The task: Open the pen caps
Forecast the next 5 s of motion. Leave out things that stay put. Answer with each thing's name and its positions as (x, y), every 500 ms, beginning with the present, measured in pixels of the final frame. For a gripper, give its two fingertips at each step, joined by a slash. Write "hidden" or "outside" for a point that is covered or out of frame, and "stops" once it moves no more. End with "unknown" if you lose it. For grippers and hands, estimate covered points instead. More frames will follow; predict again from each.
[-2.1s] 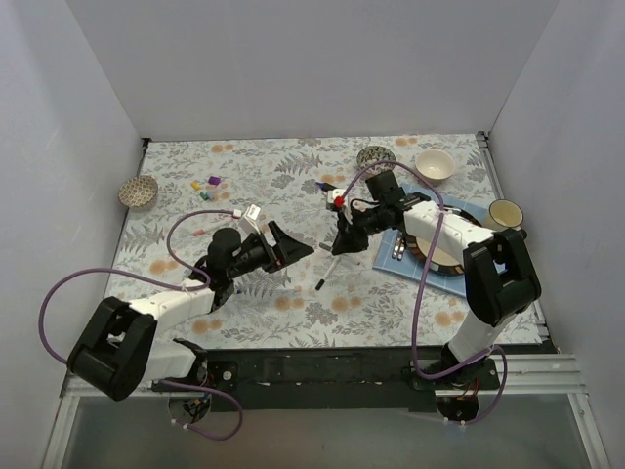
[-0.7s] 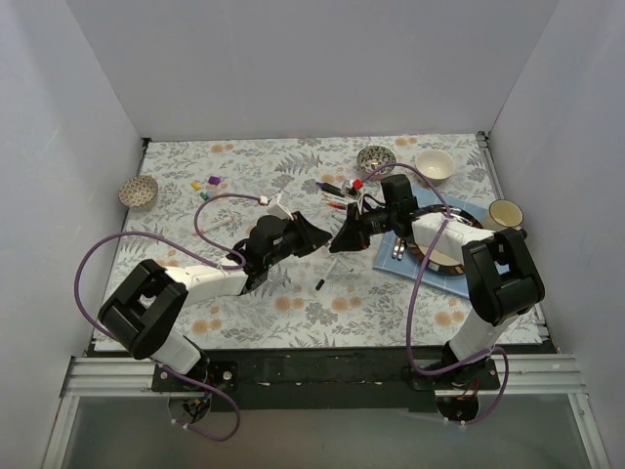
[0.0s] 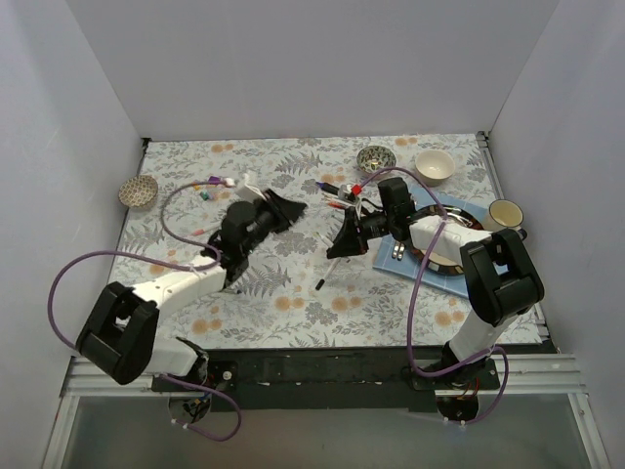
white pen with grey tip: (335, 248) (341, 251) (347, 247) (350, 244) (351, 235) (351, 225) (350, 225) (350, 225) hidden hidden (350, 225)
black pen cap: (319, 284) (319, 284) (319, 284) (319, 284) (319, 284) (319, 284) (319, 284) (319, 284) (319, 283) (317, 270) (315, 258)
robot's left gripper: (300, 203)/(303, 202) (215, 137)/(217, 134) (210, 187)/(212, 184) (204, 203)/(210, 196) (194, 189)/(210, 168) (206, 199)/(229, 187) (209, 212)/(234, 202) (213, 215)/(237, 206) (213, 215)/(237, 206) (219, 217)/(241, 208) (272, 265)/(284, 249)
robot's right gripper: (327, 253)/(327, 253) (333, 255)/(333, 254) (340, 250)/(340, 249) (345, 247)/(345, 246) (356, 214)/(356, 213) (359, 216)/(360, 215) (358, 218)/(361, 213) (344, 270)/(334, 251) (338, 275)/(329, 265) (335, 269)/(334, 268) (335, 263)/(335, 262)

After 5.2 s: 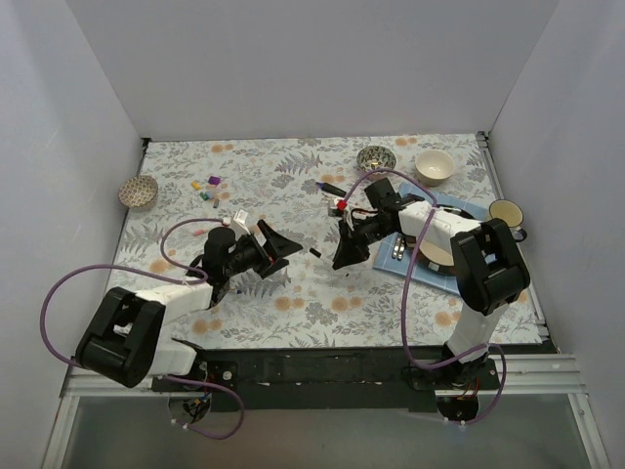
white pen with black tip: (331, 264) (329, 262) (332, 263) (335, 265) (336, 266) (337, 267) (338, 268) (339, 267) (350, 245) (358, 222) (357, 226)
black pen cap: (314, 252) (314, 249) (318, 250) (308, 246) (270, 229) (232, 212) (214, 207) (215, 211) (217, 211) hidden (217, 211)
robot's left gripper: (289, 261)/(302, 246) (311, 248)/(321, 241) (318, 242)/(320, 241) (329, 243)/(331, 242) (250, 160)/(251, 158) (216, 184)/(218, 181) (205, 206)/(207, 201) (202, 210)/(206, 200) (207, 188)/(222, 167) (211, 209)/(237, 199) (213, 238)/(237, 222)
robot's right gripper: (332, 266)/(332, 265) (328, 263)/(328, 262) (328, 263)/(328, 260) (327, 263)/(327, 263) (324, 267)/(324, 267) (329, 267)/(329, 267) (330, 267)/(330, 267) (331, 266)/(331, 266) (339, 249)/(339, 249) (353, 217)/(354, 217) (351, 212)/(355, 206)

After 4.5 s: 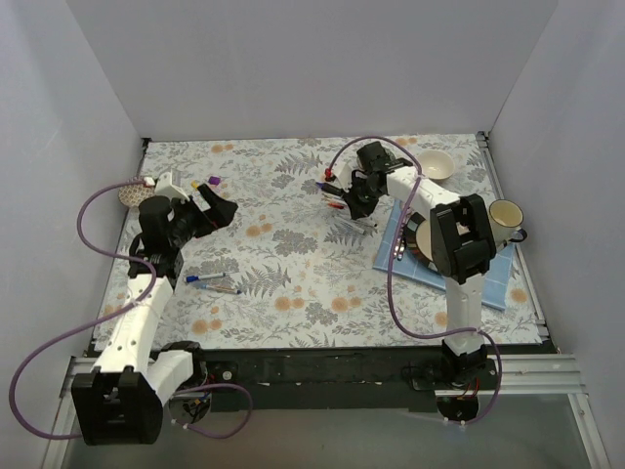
white pen with pink tip: (213, 227) (213, 227) (213, 227) (213, 227) (212, 232) (229, 241) (274, 240) (304, 237) (314, 237) (315, 242) (316, 247)
pink pen cap: hidden hidden hidden hidden hidden hidden (292, 217) (300, 217) (314, 217) hidden hidden
robot's left gripper: (209, 214)/(236, 204) (212, 240)/(237, 223) (208, 245)/(219, 224) (200, 233)/(204, 216) (200, 234)/(203, 226) (211, 245)/(212, 243) (280, 231)/(281, 230) (308, 228)/(309, 228) (313, 225)/(314, 224) (308, 217)/(319, 216) (319, 223)/(325, 224)
robot's right gripper: (354, 216)/(355, 215) (350, 212)/(353, 206) (331, 225)/(332, 218) (329, 227)/(330, 221) (329, 228)/(330, 222) (328, 231)/(329, 225) (322, 261)/(324, 251) (305, 254)/(309, 245) (309, 244)/(309, 244) (311, 253)/(311, 253) (314, 253)/(314, 253)

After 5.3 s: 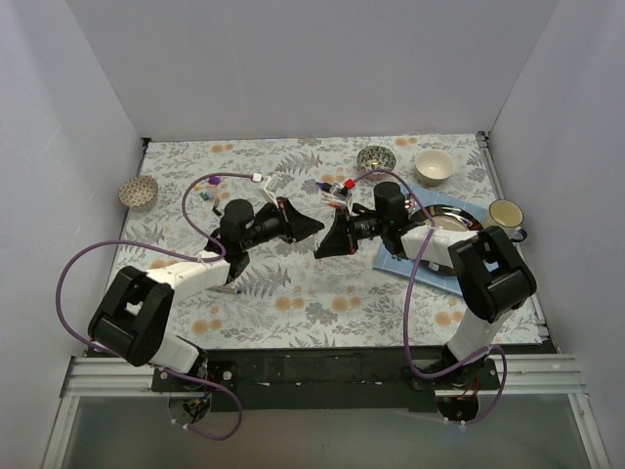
white pen with pink tip: (316, 250) (309, 248) (323, 243) (335, 234) (349, 220) (355, 216) stops
pink pen cap: hidden hidden (217, 194) (210, 211) stops
robot's left gripper: (322, 223)/(323, 223) (257, 134)/(259, 134) (214, 193)/(216, 190) (204, 217)/(208, 209) (206, 215)/(220, 189) (223, 222)/(248, 211) (218, 226)/(243, 212) (210, 265)/(215, 256) (207, 272)/(210, 264) (208, 275)/(211, 269) (208, 272)/(211, 263)
robot's right gripper: (314, 253)/(314, 253) (301, 263)/(301, 263) (319, 246)/(319, 246) (328, 239)/(328, 239) (346, 214)/(346, 214) (360, 213)/(361, 210) (342, 215)/(344, 209) (322, 237)/(322, 232) stops

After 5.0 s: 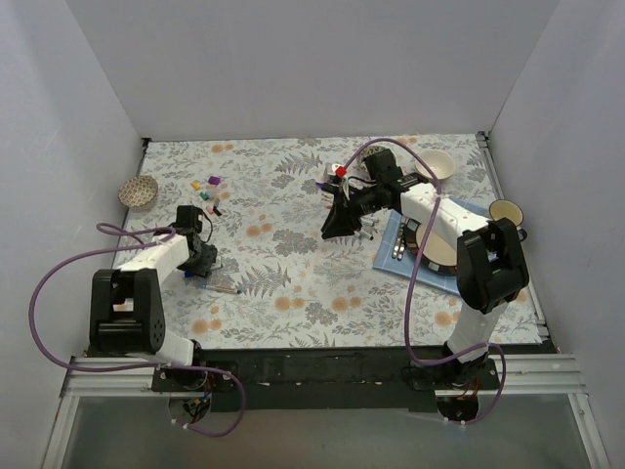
white pen with blue tip: (204, 270) (214, 264) (224, 258) (263, 254) (299, 249) (313, 248) (315, 248) (318, 250) (318, 254) (318, 252) (312, 255)
blue pen cap: (189, 274) hidden hidden hidden (310, 231) (309, 231) (308, 232) (310, 237) (310, 241) (310, 240) (262, 193)
robot's left gripper: (208, 272)/(211, 263) (211, 262)/(213, 258) (230, 258)/(232, 256) (282, 255)/(283, 254) (310, 255)/(311, 255) (319, 255)/(319, 255) (311, 249)/(319, 254) (298, 234)/(311, 235) (307, 233)/(314, 233) (312, 233)/(313, 233) (298, 217)/(300, 217)
robot's right gripper: (321, 236)/(321, 231) (322, 235)/(321, 230) (322, 235)/(321, 231) (318, 252)/(319, 244) (314, 238)/(314, 234) (306, 245)/(306, 244) (307, 243)/(307, 243) (309, 250)/(309, 250) (308, 252)/(308, 252) stops

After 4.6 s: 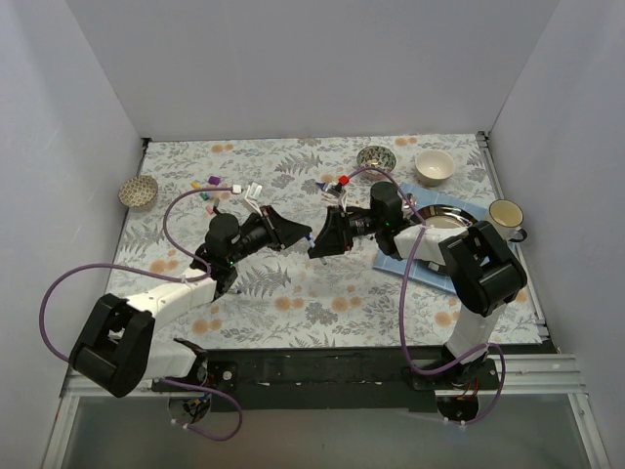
white pen with blue tip: (317, 249) (310, 257) (314, 245) (329, 230) (349, 222) (358, 222) (358, 223) (358, 223) (358, 223) (358, 223) hidden
blue pen cap: (309, 236) (245, 177) (215, 198) (211, 225) (210, 221) hidden (210, 221) stops
pen with light blue cap: (219, 288) (219, 288) (219, 288) (219, 288) (219, 288) (219, 288) (219, 288) (219, 288) (232, 278) (265, 262) (298, 253)
robot's left gripper: (308, 226)/(310, 227) (264, 190)/(266, 189) (215, 195)/(217, 192) (204, 227)/(208, 218) (194, 219)/(210, 192) (203, 230)/(224, 212) (208, 269)/(213, 259) (195, 293)/(202, 280) (198, 285)/(200, 281) (262, 240)/(264, 238) (290, 227)/(292, 226)
robot's right gripper: (308, 254)/(307, 251) (300, 257)/(300, 257) (301, 243)/(301, 243) (322, 234)/(322, 234) (346, 222)/(347, 222) (358, 226)/(362, 221) (342, 210)/(345, 204) (333, 221)/(336, 215) (333, 219)/(335, 213) (314, 255)/(314, 243) (302, 259)/(303, 250)

